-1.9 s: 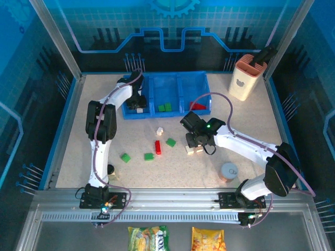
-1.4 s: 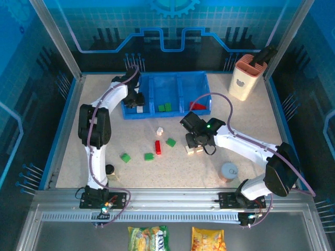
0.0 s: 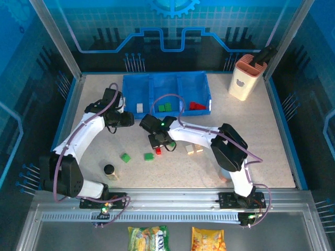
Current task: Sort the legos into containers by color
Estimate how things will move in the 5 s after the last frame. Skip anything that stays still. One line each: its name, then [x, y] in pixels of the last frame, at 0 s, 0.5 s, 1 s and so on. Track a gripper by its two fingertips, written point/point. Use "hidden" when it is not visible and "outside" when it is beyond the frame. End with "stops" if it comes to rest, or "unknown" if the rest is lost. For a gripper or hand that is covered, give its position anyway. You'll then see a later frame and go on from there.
long red lego brick: [158, 147] [158, 147] [158, 147] [160, 143] [169, 133] [188, 115] [195, 103] [193, 100] stops
robot's right gripper: [156, 144]/[163, 142] [153, 147]/[161, 145] [154, 147]/[160, 145] [155, 146]/[159, 145] [165, 132]/[170, 131] [185, 113]/[190, 113] [193, 99]/[198, 99] [190, 99]/[195, 98] [188, 99]/[193, 98] [187, 99]/[194, 98] [187, 91]/[195, 91]

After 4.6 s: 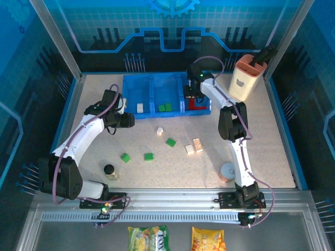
long white lego brick: [198, 145] [198, 145] [198, 145] [198, 145] [195, 144] [191, 141] [187, 138] [171, 132] [151, 121] [134, 109] [133, 108]
robot's right gripper: [187, 97]/[195, 96] [187, 95]/[195, 94] [189, 115]/[198, 114] [192, 136]/[200, 134] [194, 143]/[201, 142] [195, 144]/[201, 143] [190, 140]/[195, 139] [168, 130]/[174, 128] [148, 119]/[152, 118] [132, 106]/[136, 105] [131, 105]/[136, 104]

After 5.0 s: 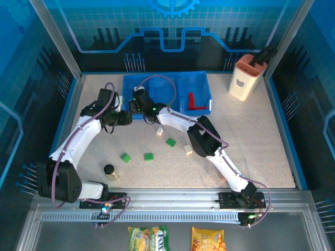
robot's right gripper: [131, 105]/[136, 104] [130, 106]/[137, 105] [137, 102]/[145, 101] [160, 130]/[168, 127] [168, 142]/[176, 138] [169, 143]/[176, 138] [169, 142]/[175, 137] [168, 142]/[174, 137] [167, 143]/[173, 138] [165, 144]/[171, 140] [164, 145]/[170, 139]

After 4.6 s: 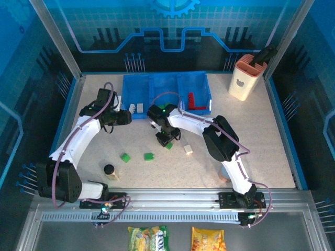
green lego brick: [168, 145] [168, 145] [168, 145] [167, 138] [167, 125] [167, 109] [168, 106] [168, 106] hidden hidden hidden
robot's left gripper: [120, 119]/[129, 119] [120, 119]/[129, 119] [120, 119]/[129, 119] [120, 119]/[129, 119] [120, 119]/[129, 119] [120, 119]/[129, 119] [120, 119]/[129, 119] [120, 120]/[129, 119] [119, 128]/[128, 126] [118, 153]/[128, 147] [120, 162]/[129, 156]
robot's right gripper: [166, 144]/[171, 139] [163, 146]/[170, 140] [165, 148]/[170, 144] [166, 146]/[170, 143] [166, 120]/[171, 118] [165, 106]/[170, 105] [165, 103]/[172, 102] [163, 101]/[171, 99] [169, 120]/[177, 118] [177, 130]/[185, 127] [176, 133]/[184, 130]

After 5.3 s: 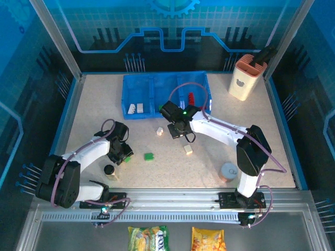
green lego brick: [126, 157] [126, 157] [129, 148] hidden hidden hidden hidden hidden hidden hidden [171, 97]
robot's left gripper: [123, 161]/[129, 156] [125, 159]/[130, 156] [127, 149]/[132, 146] [133, 134]/[138, 131] [150, 114]/[155, 113] [164, 98]/[169, 97] [169, 93]/[174, 92] [166, 98]/[171, 98] [164, 98]/[172, 98] [161, 95]/[170, 95] [148, 121]/[158, 121]
robot's right gripper: [176, 133]/[184, 130] [175, 134]/[183, 131] [175, 135]/[182, 133] [178, 135]/[185, 132] [190, 136]/[197, 134] [191, 136]/[199, 135] stops

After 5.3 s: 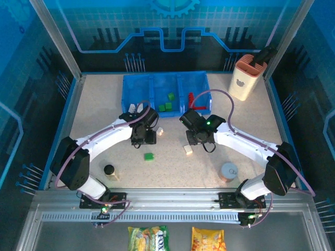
green lego brick: [149, 156] [149, 156] hidden hidden hidden hidden hidden hidden hidden hidden [166, 97]
robot's left gripper: [140, 142]/[152, 141] [142, 155]/[155, 154] [144, 160]/[153, 159] [144, 159]/[152, 159] [154, 138]/[162, 137] [160, 107]/[168, 106] [160, 99]/[168, 99] [162, 99]/[170, 99] [161, 100]/[170, 100] [161, 97]/[171, 96] [153, 111]/[163, 112]

